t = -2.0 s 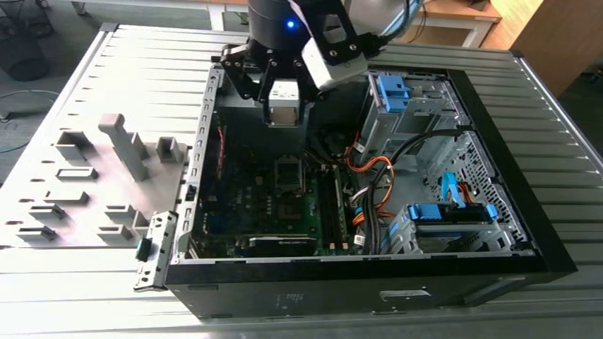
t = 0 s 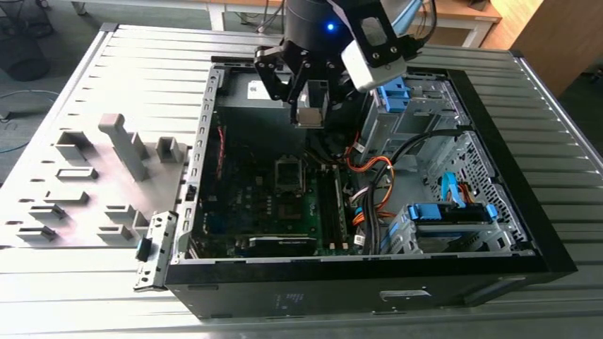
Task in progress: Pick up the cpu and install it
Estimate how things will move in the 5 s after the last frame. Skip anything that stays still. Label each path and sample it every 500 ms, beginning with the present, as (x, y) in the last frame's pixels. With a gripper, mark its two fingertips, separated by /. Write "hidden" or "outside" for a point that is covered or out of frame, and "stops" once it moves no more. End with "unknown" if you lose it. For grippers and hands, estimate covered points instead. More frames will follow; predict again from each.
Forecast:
square silver CPU chip: (309, 117) (310, 121) (310, 125) (311, 129) (312, 133) (312, 134) (312, 134) (312, 134) (311, 134) (311, 135) (310, 140)
gripper: (325, 120)/(297, 120) (326, 120)/(298, 120) (326, 120)/(298, 120) (326, 120)/(298, 120) (328, 132)/(299, 133) (329, 137)/(300, 138) (329, 137)/(300, 138) (329, 137)/(300, 137) (329, 137)/(300, 138) (328, 139)/(300, 139) (327, 143)/(299, 143)

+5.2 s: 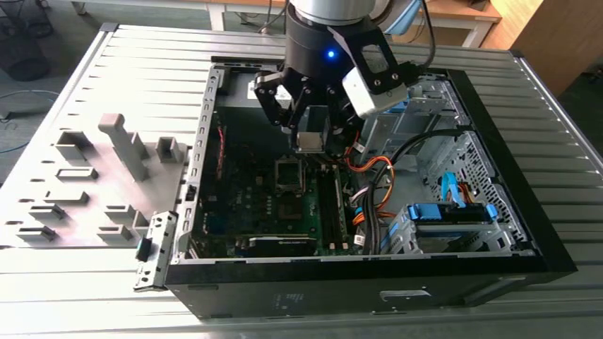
square silver CPU chip: (309, 141) (307, 146) (305, 151) (304, 154) (303, 157) (302, 159) (301, 161) (301, 164) (300, 166) stops
gripper: (327, 144)/(298, 145) (325, 149)/(297, 149) (323, 153)/(296, 153) (322, 157)/(295, 157) (320, 160)/(294, 161) (319, 163)/(293, 163) (318, 162)/(292, 163) (318, 165)/(292, 166) (318, 168)/(292, 169) stops

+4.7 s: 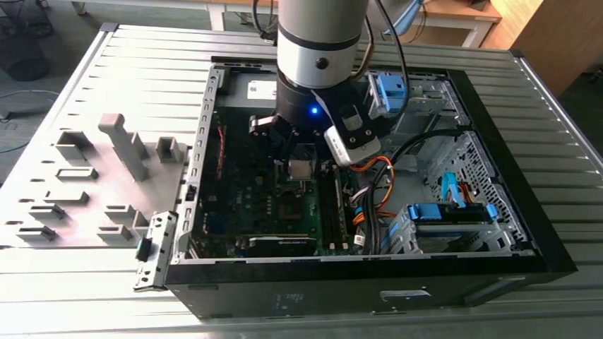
square silver CPU chip: (300, 169) (300, 170) (300, 170) (299, 173) (298, 175) (298, 178) (297, 180) (297, 182) (297, 184) (296, 186) (295, 189)
gripper: (317, 172)/(292, 173) (317, 173)/(291, 174) (317, 173)/(291, 174) (316, 176)/(291, 177) (316, 179)/(291, 180) (315, 182)/(291, 183) (313, 183)/(289, 184) (313, 184)/(289, 185) (313, 186)/(289, 187) (313, 189)/(289, 190) (312, 192)/(288, 193)

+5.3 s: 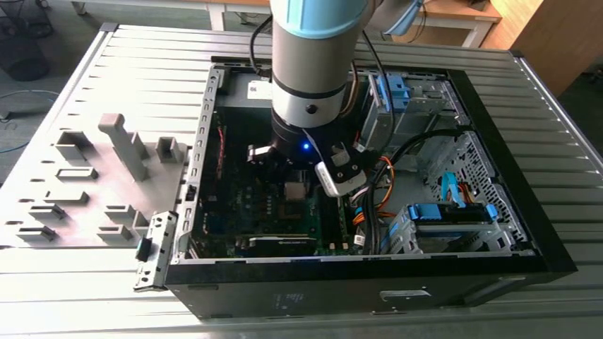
square silver CPU chip: (295, 191) (295, 192) (294, 193) (294, 196) (293, 200) (292, 200) (292, 202) stops
gripper: (312, 194)/(288, 195) (312, 195)/(288, 196) (312, 195)/(288, 196) (311, 198)/(287, 199) (310, 202)/(287, 203) (310, 203)/(287, 204) (310, 204)/(287, 205) (309, 205)/(286, 206) stops

